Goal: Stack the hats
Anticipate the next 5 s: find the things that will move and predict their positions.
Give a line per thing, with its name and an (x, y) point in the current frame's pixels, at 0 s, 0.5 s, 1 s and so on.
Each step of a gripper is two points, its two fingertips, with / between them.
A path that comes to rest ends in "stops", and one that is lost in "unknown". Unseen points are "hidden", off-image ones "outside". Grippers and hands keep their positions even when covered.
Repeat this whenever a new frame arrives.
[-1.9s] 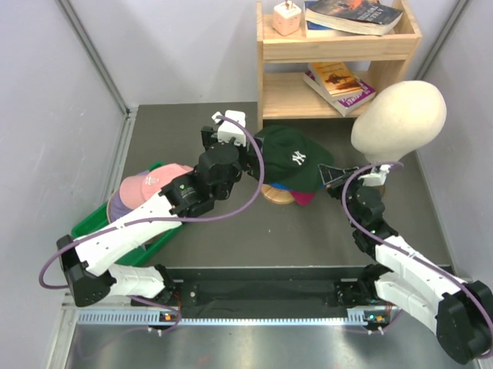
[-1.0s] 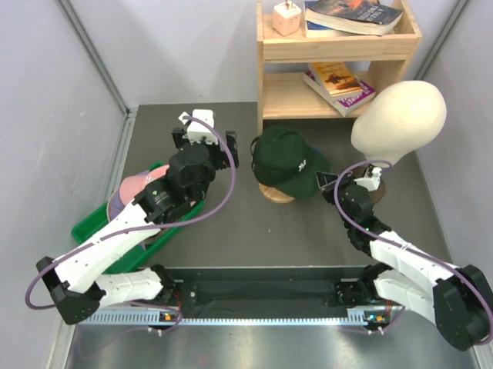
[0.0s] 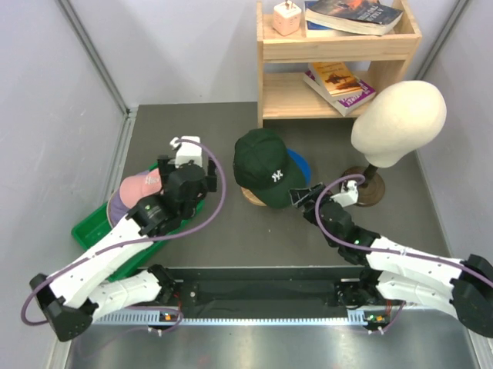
pink LA cap: (156, 187) (156, 187) (157, 187) (165, 179) (194, 138) (223, 125) (227, 120) (229, 118) (228, 121) (245, 139) (239, 154)
robot's left gripper: (176, 169)/(207, 170) (183, 180)/(212, 184) (190, 187)/(201, 190) (194, 172)/(194, 172) (175, 133)/(175, 133) (207, 112)/(207, 112) (210, 101)/(210, 101) (212, 100)/(212, 100) (212, 101)/(212, 101) (185, 111)/(192, 98) (144, 130)/(177, 122)
robot's right gripper: (291, 190)/(304, 202) (314, 188)/(331, 200) (319, 190)/(336, 201) (317, 186)/(340, 194) (280, 188)/(304, 178) (249, 200)/(274, 175) (237, 192)/(264, 170) (230, 175)/(251, 157) (227, 172)/(227, 171) (244, 179)/(244, 179) (248, 191)/(248, 191)

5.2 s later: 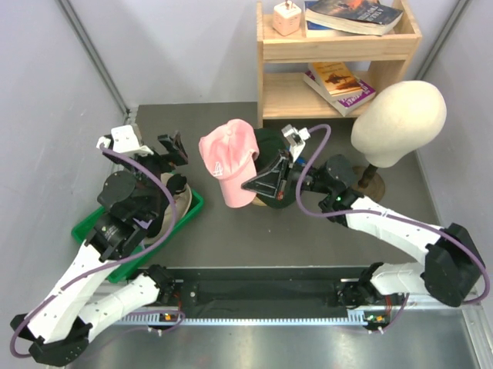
pink LA cap: (230, 160) (239, 146) (245, 156) (246, 158) (247, 159) (246, 159) (246, 154) (246, 154) (237, 136) (243, 129) (253, 139)
robot's left gripper: (143, 138)/(177, 131) (199, 138)/(228, 155) (244, 153)/(261, 175) (253, 164)/(259, 173) (259, 172)/(259, 172) (253, 163)/(253, 164) (245, 148)/(245, 148) (224, 139)/(243, 143) (152, 145)/(183, 140) (161, 148)/(192, 143) (160, 147)/(192, 142)
robot's right gripper: (242, 184)/(242, 184) (249, 167)/(249, 166) (254, 178)/(254, 178) (257, 186)/(257, 186) (258, 189)/(258, 188) (263, 199)/(264, 179) (251, 199)/(258, 179) (257, 181)/(257, 180) (253, 159)/(253, 159) (251, 145)/(251, 145) (269, 158)/(269, 158)

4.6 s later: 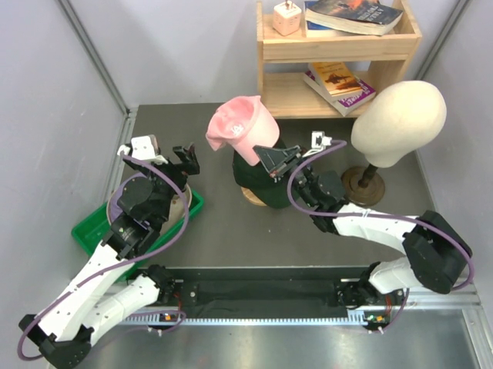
pink LA cap: (243, 128) (254, 141) (256, 156) (263, 157) (270, 164) (271, 165) (271, 165) (271, 163) (274, 160) stops
robot's left gripper: (160, 147)/(192, 143) (160, 147)/(192, 142) (160, 147)/(192, 143) (161, 147)/(193, 143) (162, 146)/(194, 142) (163, 146)/(195, 143) (171, 146)/(203, 144) (210, 149)/(235, 152) (214, 154)/(237, 153) (218, 156)/(237, 153) (221, 158)/(239, 156)
robot's right gripper: (256, 146)/(256, 146) (273, 162)/(273, 162) (277, 177)/(277, 177) (286, 178)/(286, 178) (295, 185)/(295, 186) (297, 187)/(297, 188) (305, 187)/(307, 189) (306, 184)/(306, 185) (311, 179)/(312, 179) stops

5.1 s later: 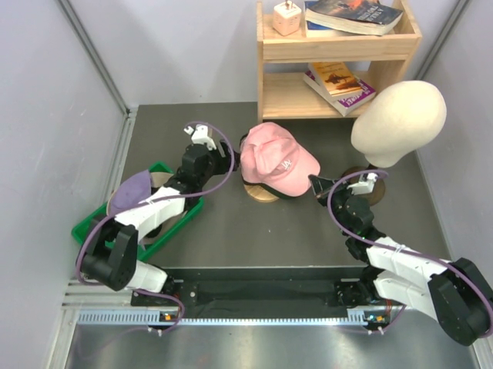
black NY cap: (161, 205) (161, 205) (161, 205) (161, 205) (161, 205) (161, 205) (169, 192) (195, 181) (230, 201) (246, 210) (248, 212)
robot's left gripper: (222, 158)/(240, 155) (226, 158)/(244, 155) (218, 159)/(241, 156) (164, 163)/(193, 156) (149, 190)/(178, 186) (167, 194)/(174, 195) (169, 179)/(169, 179) (187, 170)/(187, 170) (226, 193)/(226, 193) (231, 196)/(231, 196) (230, 197)/(230, 197)
robot's right gripper: (313, 176)/(313, 177) (314, 181)/(319, 185) (313, 179)/(328, 188) (317, 182)/(335, 188) (311, 183)/(330, 187) (311, 184)/(330, 187) (313, 183)/(333, 185) (302, 185)/(319, 183) (298, 183)/(302, 185) (294, 203)/(295, 194) (282, 212)/(282, 186)

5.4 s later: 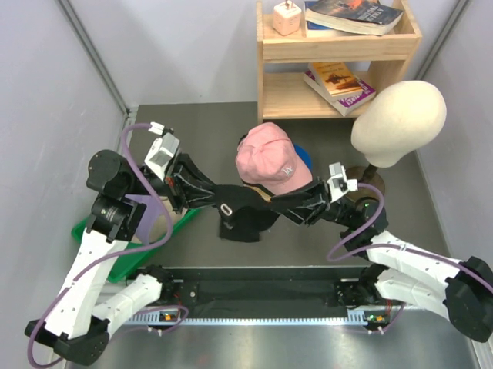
black NY cap: (246, 211) (271, 154) (271, 138) (263, 136) (263, 130) (265, 110) (274, 113) (269, 126) (266, 134) stops
robot's left gripper: (231, 198)/(231, 198) (174, 135)/(204, 146) (177, 138)/(206, 152) (221, 134)/(241, 147) (213, 116)/(238, 122) (201, 95)/(231, 99) (213, 102)/(241, 110) (211, 134)/(236, 142) (243, 149)/(257, 149) (248, 143)/(257, 143) (263, 133)/(265, 133)
robot's right gripper: (271, 205)/(271, 199) (298, 172)/(298, 171) (301, 149)/(301, 148) (292, 149)/(292, 148) (292, 147)/(292, 146) (301, 131)/(302, 130) (302, 139)/(302, 138) (296, 152)/(297, 151) (292, 159)/(292, 158) (292, 159)/(293, 158) (292, 163)/(292, 162)

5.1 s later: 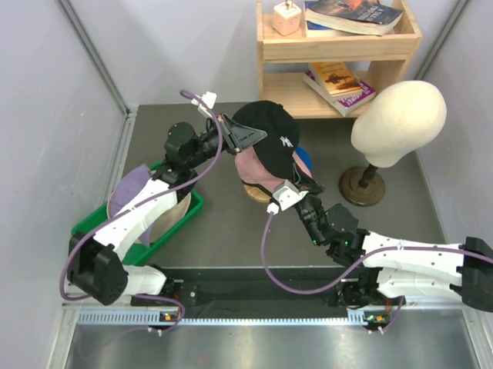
black NY cap: (267, 136) (266, 140) (266, 139) (271, 142) (274, 144) (277, 146) (285, 149) (289, 144) (265, 132) (246, 141) (257, 147)
robot's left gripper: (265, 133)/(265, 133) (262, 137)/(262, 137) (262, 139)/(262, 139) (267, 144)/(267, 144) (271, 147)/(271, 147) (275, 150)/(275, 150) (276, 152)/(276, 152) (256, 159)/(273, 175) (135, 147)/(169, 145) (141, 156)/(175, 152) (139, 159)/(173, 155)
robot's right gripper: (291, 165)/(293, 164) (301, 179)/(325, 167) (297, 191)/(300, 186) (309, 186)/(302, 183) (310, 190)/(300, 189) (311, 189)/(304, 189) (315, 175)/(313, 175) (324, 170)/(324, 170) (282, 149)/(282, 149) (269, 149)/(269, 149) (283, 160)/(283, 161)

